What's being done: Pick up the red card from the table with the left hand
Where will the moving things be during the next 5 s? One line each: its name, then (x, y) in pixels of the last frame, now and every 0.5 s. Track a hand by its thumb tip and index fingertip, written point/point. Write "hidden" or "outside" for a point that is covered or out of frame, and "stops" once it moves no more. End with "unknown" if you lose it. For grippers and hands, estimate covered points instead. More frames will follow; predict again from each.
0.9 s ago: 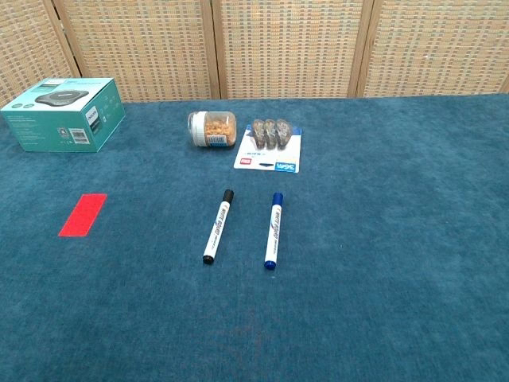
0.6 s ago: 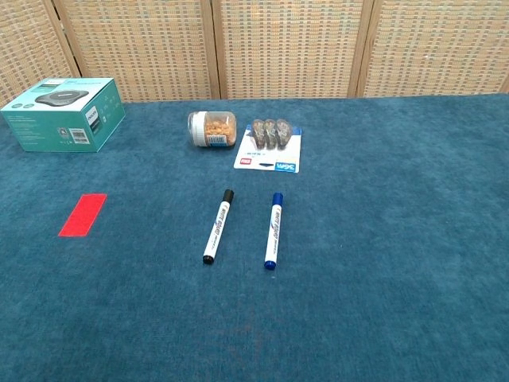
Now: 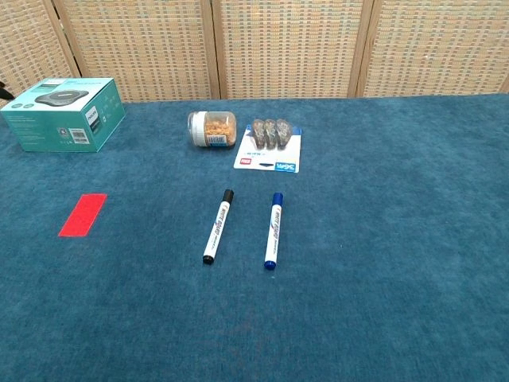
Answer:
left robot hand: (0, 147)/(14, 99) (61, 174)/(84, 149) (76, 191)/(92, 176) (80, 193)/(92, 183) (82, 198)/(95, 189) (84, 204)/(97, 194) (74, 207)/(87, 199) (76, 177)/(87, 166) (88, 187)/(96, 179) (90, 193)/(96, 187) (93, 198)/(96, 194)

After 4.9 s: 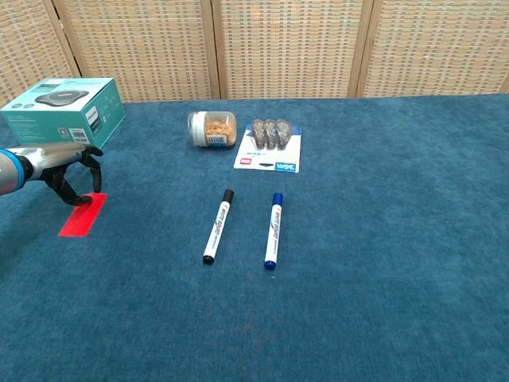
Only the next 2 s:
red card: (83, 214) (82, 214) (82, 214) (43, 200) (0, 166)
left robot hand: (93, 198)/(97, 193) (92, 197)/(92, 195) (91, 194)/(92, 193) (30, 172)/(33, 171) outside

